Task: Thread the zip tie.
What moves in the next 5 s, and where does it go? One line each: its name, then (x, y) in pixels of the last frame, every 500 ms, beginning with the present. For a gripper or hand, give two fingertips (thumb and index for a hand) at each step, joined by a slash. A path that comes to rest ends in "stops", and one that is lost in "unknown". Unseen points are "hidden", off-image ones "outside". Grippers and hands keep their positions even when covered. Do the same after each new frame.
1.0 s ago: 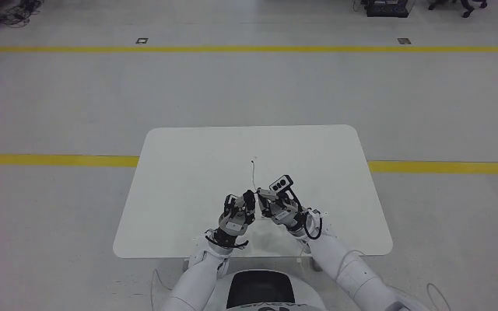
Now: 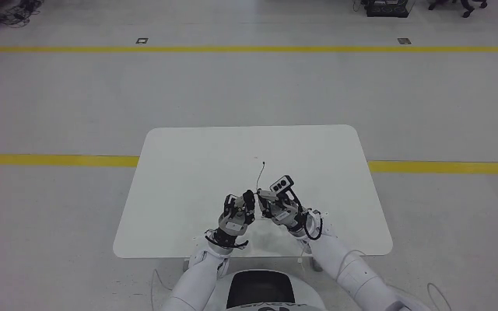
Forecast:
black zip tie: (258, 180) (264, 182) (265, 187) (263, 189) (260, 192) (260, 195) stops
robot's right gripper: (258, 191)/(258, 192) (258, 193)/(257, 193) (257, 195)/(257, 196) (260, 197)/(259, 197) (263, 197)/(262, 198) (265, 197)/(265, 197) stops

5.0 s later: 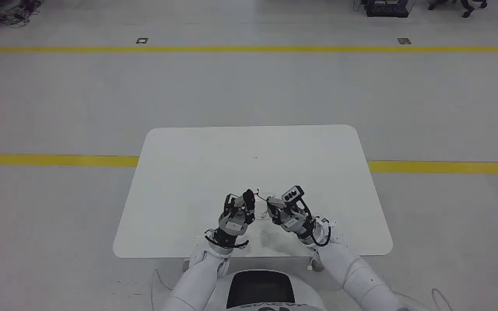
black zip tie: (262, 198) (263, 199) (264, 200) (264, 200) (264, 201) (264, 202) (262, 203) (258, 204) (255, 204) (248, 202) (247, 202)
robot's left gripper: (252, 192)/(252, 192) (252, 192)/(252, 192) (252, 192)/(252, 192) (252, 192)/(252, 192) (252, 192)/(252, 192) (252, 192)/(252, 192) (252, 192)/(252, 192) (252, 192)/(252, 192) (253, 190)/(252, 190) (240, 189)/(239, 189) (240, 189)/(239, 189)
robot's right gripper: (267, 198)/(267, 199) (268, 199)/(268, 199) (268, 200)/(268, 200) (268, 200)/(267, 201) (267, 201)/(267, 201) (267, 201)/(267, 202) (267, 202)/(266, 203) (274, 195)/(265, 203) (291, 185)/(260, 212) (307, 183)/(273, 205) (307, 183)/(273, 205)

